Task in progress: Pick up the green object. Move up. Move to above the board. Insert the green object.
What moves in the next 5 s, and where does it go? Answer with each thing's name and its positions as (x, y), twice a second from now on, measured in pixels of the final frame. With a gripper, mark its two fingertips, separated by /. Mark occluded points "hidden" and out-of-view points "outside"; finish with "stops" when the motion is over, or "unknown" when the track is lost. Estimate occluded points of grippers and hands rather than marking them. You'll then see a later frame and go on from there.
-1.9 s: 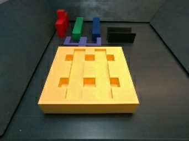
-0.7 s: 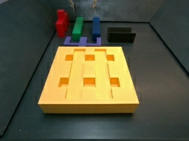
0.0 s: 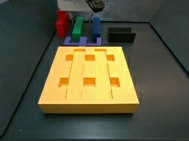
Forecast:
green rectangular block: (78, 29) (78, 29) (78, 29) (78, 29) (78, 29) (78, 29) (79, 28) (78, 28) (78, 28) (79, 23) (76, 8)
robot gripper: (73, 25)/(90, 25) (71, 26)/(88, 26) (70, 26)/(87, 26) (69, 26)/(86, 26) (70, 26)/(87, 26) (74, 26)/(85, 26) (75, 26)/(84, 26) (75, 25)/(83, 26) (75, 25)/(84, 25) (75, 19)/(84, 19) (73, 4)/(83, 4)

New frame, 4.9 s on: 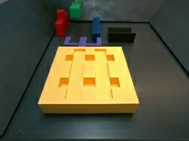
green rectangular block: (76, 8) hidden hidden hidden hidden hidden (74, 22) (74, 38) (74, 54) (74, 63) (73, 68)
robot gripper: (73, 4)/(83, 4) outside outside outside outside outside (66, 8)/(89, 9) (66, 26)/(87, 27) (67, 44)/(86, 45) (67, 55)/(84, 55) (66, 60)/(84, 60)

